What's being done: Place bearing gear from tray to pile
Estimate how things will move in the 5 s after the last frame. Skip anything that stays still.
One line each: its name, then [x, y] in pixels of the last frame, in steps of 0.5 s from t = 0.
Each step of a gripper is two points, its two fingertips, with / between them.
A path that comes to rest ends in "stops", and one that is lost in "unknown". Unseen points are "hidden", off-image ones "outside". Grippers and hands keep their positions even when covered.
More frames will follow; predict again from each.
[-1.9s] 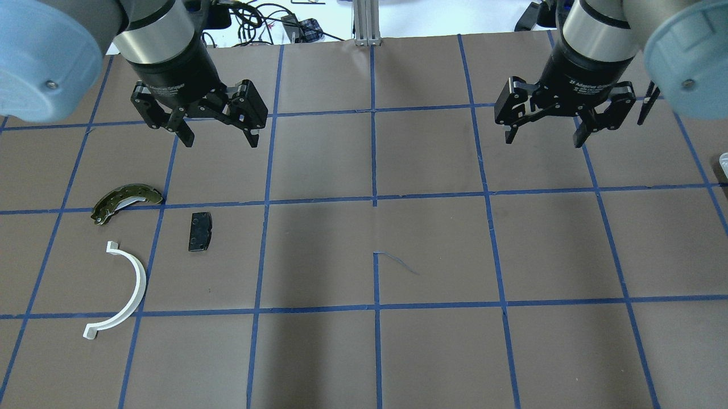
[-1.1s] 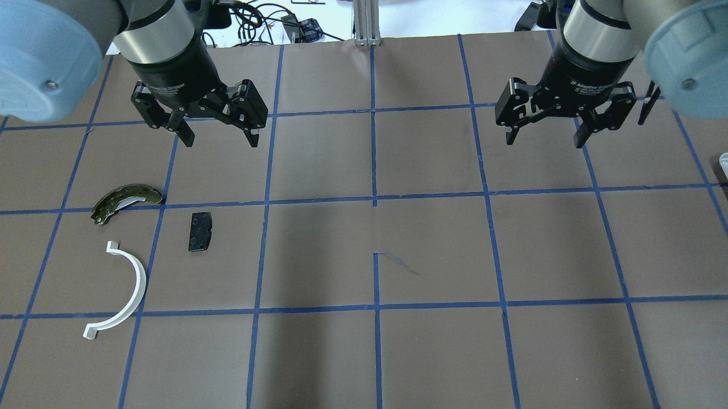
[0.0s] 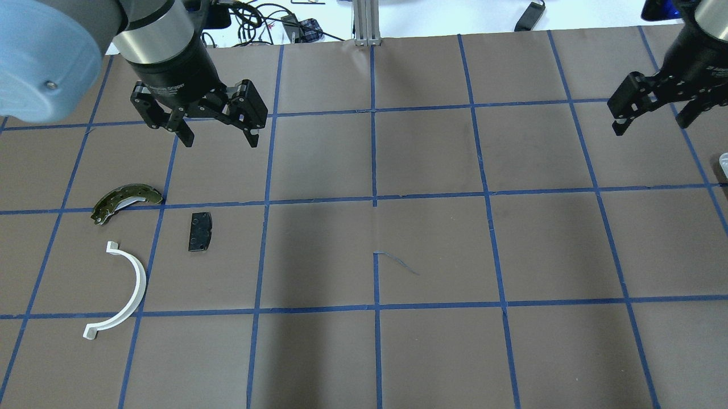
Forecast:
robot's right gripper: [617, 131]/[678, 125] [704, 140]/outside outside outside outside outside outside outside outside outside outside

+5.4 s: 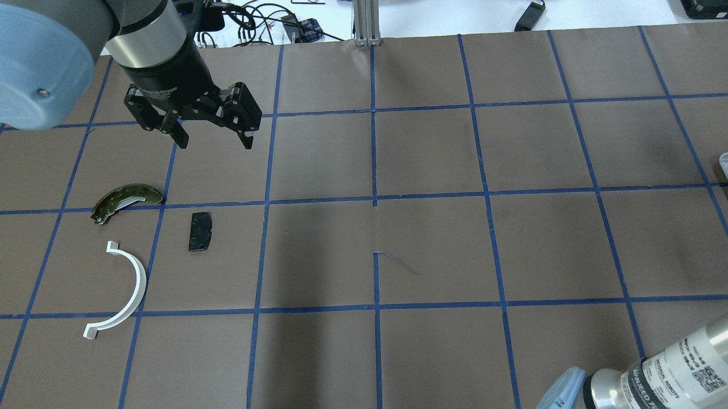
small black bearing gear: hidden hidden [619, 125] [525, 136] [441, 158] [389, 189] [375, 206] [362, 223] [356, 231] stops
robot's right gripper: outside outside [616, 124]/[627, 122] [518, 135]/[529, 134] [432, 155]/[443, 154] [377, 194]/[388, 194] [355, 228]/[365, 227] [348, 212]/[374, 211] [414, 171]/[457, 171] [514, 153]/[558, 149] [599, 159]/[644, 151]

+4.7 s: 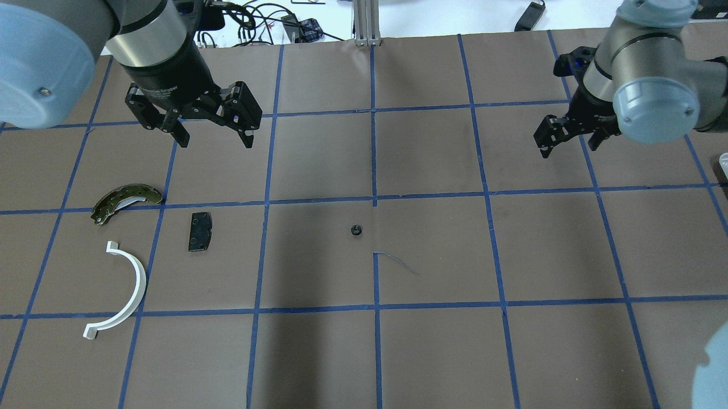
small black bearing gear: [356, 231] [356, 231] [356, 231] [356, 231] [356, 231] [356, 231] [356, 231] [356, 231] [356, 231] [354, 226] [329, 220]
robot's left gripper: [190, 143]/[248, 143] [189, 142]/[247, 141] [199, 147]/[255, 145] [256, 160]/[306, 157] [313, 196]/[356, 192] [328, 223]/[368, 221] [330, 229]/[371, 227] [334, 228]/[373, 227] [342, 229]/[367, 229] [350, 230]/[360, 230] [336, 210]/[347, 209]
robot's right gripper: [549, 154]/[593, 148] [639, 163]/[682, 153] outside outside outside outside outside outside outside outside outside

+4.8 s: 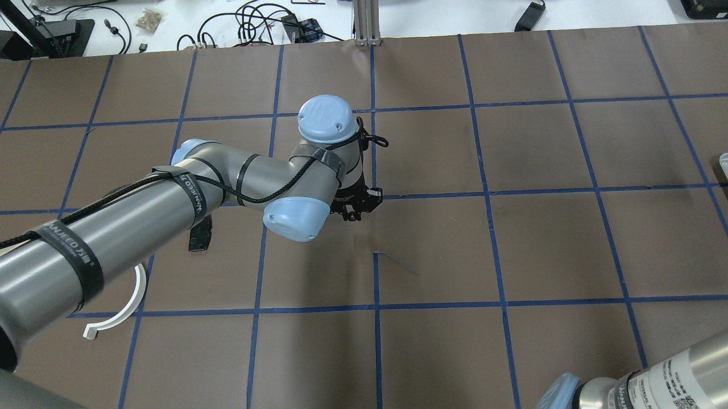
small black bearing gear: [351, 218] [279, 224] [206, 229] [169, 237] [169, 243] stops
small black bearing gear: hidden hidden [516, 128] [456, 148] [377, 183] [352, 202] [356, 211] stops
robot's left gripper: [346, 217]/[357, 216] [286, 205]/[297, 204] [195, 220]/[206, 220] [161, 237]/[171, 237] [152, 238]/[179, 238] [142, 209]/[183, 210] [156, 160]/[206, 159] [183, 138]/[239, 138] [201, 157]/[256, 158] [259, 174]/[306, 172] [318, 205]/[360, 202]
robot's right gripper: outside [688, 141]/[694, 139] [578, 121]/[585, 120] [453, 141]/[460, 141] [370, 181]/[376, 181] [345, 204]/[350, 205] [340, 206]/[355, 208] [340, 178]/[380, 185] [410, 142]/[453, 148] [487, 129]/[537, 133] [521, 129]/[581, 132]

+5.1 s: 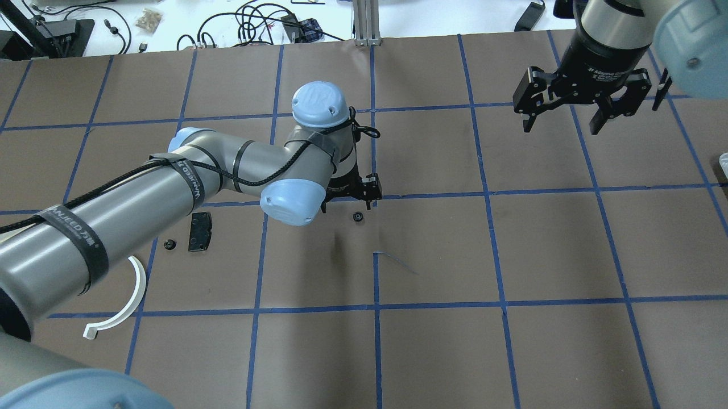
small black bearing gear: [358, 216] [358, 216] [357, 215] [339, 198] [287, 186] [203, 200] [166, 222] [166, 236] [166, 250] [166, 258] [166, 258]
robot's left gripper: [326, 209]/[367, 206] [340, 217]/[378, 214] [352, 219]/[366, 218] [351, 211]/[361, 210] [286, 185]/[297, 185] [193, 200]/[204, 200] [154, 234]/[164, 235] [151, 246]/[165, 248] [134, 235]/[174, 241] [122, 182]/[169, 184] [160, 140]/[218, 138]
robot's right gripper: [529, 128]/[590, 130] [532, 127]/[596, 130] [521, 128]/[583, 132] [524, 126]/[587, 130] [521, 129]/[585, 132] [520, 132]/[584, 135] [520, 133]/[584, 136] [520, 137]/[583, 140] [521, 142]/[583, 145] stops

